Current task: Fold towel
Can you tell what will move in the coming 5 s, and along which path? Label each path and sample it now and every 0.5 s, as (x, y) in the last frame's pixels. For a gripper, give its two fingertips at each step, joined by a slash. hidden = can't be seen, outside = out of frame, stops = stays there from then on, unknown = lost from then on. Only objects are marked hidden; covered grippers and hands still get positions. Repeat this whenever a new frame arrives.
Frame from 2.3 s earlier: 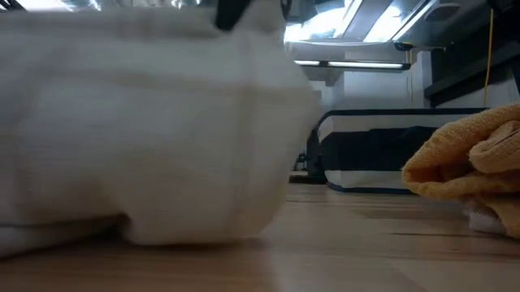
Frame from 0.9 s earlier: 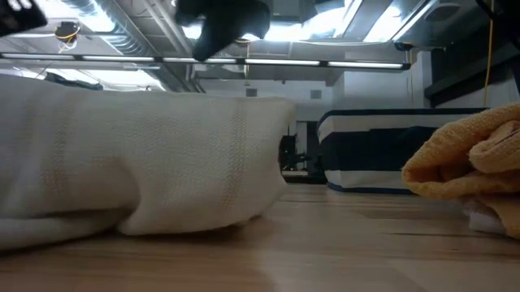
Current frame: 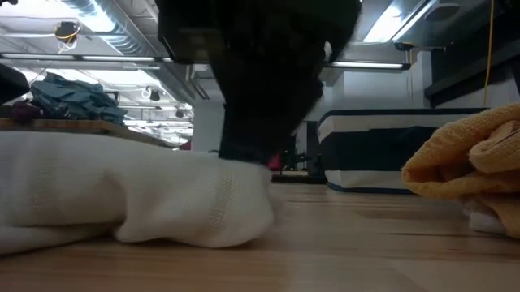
cream striped towel: (122, 191) (106, 188) (106, 187) (106, 187) (104, 186) (97, 183) (89, 179) stops
left gripper: outside outside (42, 109)/(53, 105) (74, 123)/(85, 120) (61, 148)/(75, 144) (19, 152)/(37, 148) (36, 140)/(56, 135) (24, 142)/(44, 138) (16, 142)/(37, 138) outside outside
right gripper: (232, 174)/(248, 174) (211, 166)/(227, 166) (163, 89)/(175, 96) (130, 87)/(141, 95) (152, 160)/(162, 164) (195, 208)/(203, 204) (203, 191)/(210, 183) (200, 136)/(220, 148) (180, 88)/(214, 120) (163, 108)/(182, 128) (143, 136)/(156, 139)

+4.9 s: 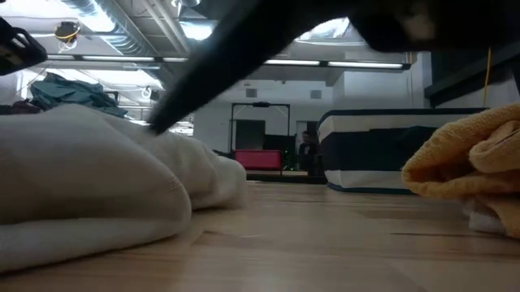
cream striped towel: (89, 183) (89, 183) (89, 183) (89, 183) (92, 181) (96, 178) (100, 174) (123, 128) (193, 83) (274, 54) (346, 62)
left gripper: outside outside outside (4, 187)/(24, 166) (1, 192)/(30, 169) (17, 198)/(54, 173) (46, 204)/(91, 177) (96, 134)/(142, 112) (173, 59)/(217, 55) (262, 7)/(296, 23) (372, 5)/(362, 34)
right gripper: (149, 125)/(156, 135) (119, 178)/(154, 156) (89, 231)/(152, 177) (58, 284)/(150, 199) (55, 271)/(150, 196) (64, 255)/(145, 193) (81, 236)/(137, 191) (112, 144)/(158, 118) (219, 58)/(246, 55) (345, 0)/(348, 16) (455, 0)/(439, 16)

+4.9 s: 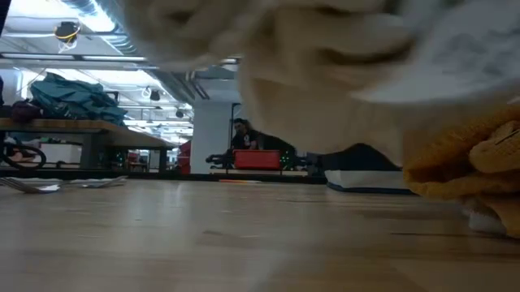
cream striped towel: (345, 61) (349, 69) (414, 69) (467, 89) (479, 97) (487, 109) (489, 109) (489, 109) (489, 109) (483, 172) (483, 163)
yellow towel: (479, 164) (479, 164) (479, 165) (481, 177) (481, 175) (489, 174) (489, 175) (489, 175) (489, 177) (492, 211) (491, 206)
white folded towel: (500, 217) (500, 217) (500, 217) (500, 217) (500, 217) (505, 217) (507, 218) (507, 218) (507, 218) (510, 225) (510, 224)
left gripper: (366, 4)/(357, 32) (398, 8)/(382, 41) (463, 32)/(447, 61) (492, 61)/(479, 89) (492, 81)/(483, 105) (492, 101)/(479, 122) (487, 101)/(471, 126) (479, 36)/(465, 32) (516, 41)/(504, 49) (518, 126)/(518, 134) (517, 104)/(511, 110)

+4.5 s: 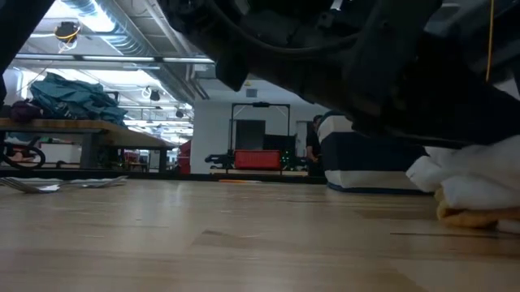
cream striped towel: (483, 172) (483, 163) (483, 154) (482, 148) (481, 147) (483, 146) (479, 140) (451, 123) (374, 94) (306, 71) (297, 71)
yellow towel: (492, 211) (491, 206) (490, 200) (489, 196) (489, 195) (489, 196) (487, 191) (450, 191) (374, 194) (319, 192) (315, 191)
white folded towel: (510, 225) (510, 224) (510, 223) (509, 222) (509, 222) (509, 222) (507, 220) (462, 214) (408, 223) (380, 235) (378, 235)
left gripper: (518, 126)/(518, 134) (517, 104)/(511, 110) (514, 82)/(501, 87) (496, 90)/(481, 91) (459, 98)/(448, 98) (429, 38)/(422, 48) (387, 19)/(380, 28) (308, 70)/(307, 66) outside outside outside
right gripper: outside outside outside outside outside outside outside (504, 195)/(504, 114) (467, 197)/(467, 109) (427, 199)/(427, 104) (426, 197)/(426, 93)

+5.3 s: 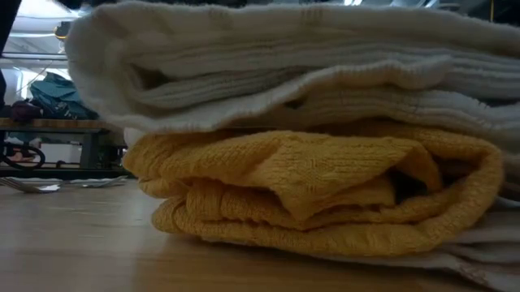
left gripper: outside outside outside outside outside outside outside (146, 138)/(175, 114) (160, 144)/(192, 120) (179, 156)/(215, 131) (199, 177)/(236, 142)
right gripper: (431, 195)/(431, 81) outside outside outside outside outside outside outside outside (463, 170)/(451, 114) (452, 187)/(440, 124)

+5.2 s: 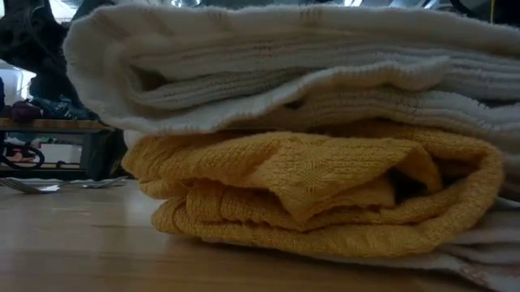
cream striped towel: (297, 71) (297, 71) (297, 71) (297, 71) (301, 70) (320, 67) (340, 79) (367, 80) (375, 52) (383, 23) (377, 31)
yellow towel: (315, 191) (315, 191) (316, 190) (317, 190) (324, 193) (364, 206) (369, 198) (349, 171) (356, 125) (363, 79) (360, 79)
white folded towel: (378, 235) (378, 235) (379, 235) (379, 234) (379, 234) hidden (398, 237) (397, 204) (390, 159) (383, 114) (382, 109)
left gripper: (207, 187)/(244, 146) (231, 207)/(261, 146) (245, 213)/(271, 144) (256, 215)/(280, 142) (279, 211)/(298, 127) (314, 210)/(325, 114) (340, 204)/(346, 112) (365, 182)/(365, 100) (362, 138)/(362, 73) (358, 94)/(358, 46) (357, 93)/(357, 49)
right gripper: (447, 195)/(435, 130) (437, 208)/(425, 137) (433, 211)/(422, 136) (431, 211)/(422, 134) (431, 211)/(423, 123) (448, 210)/(440, 114) (451, 204)/(444, 112) (448, 182)/(444, 101) (433, 140)/(431, 77) (417, 98)/(417, 53) (410, 97)/(410, 57)

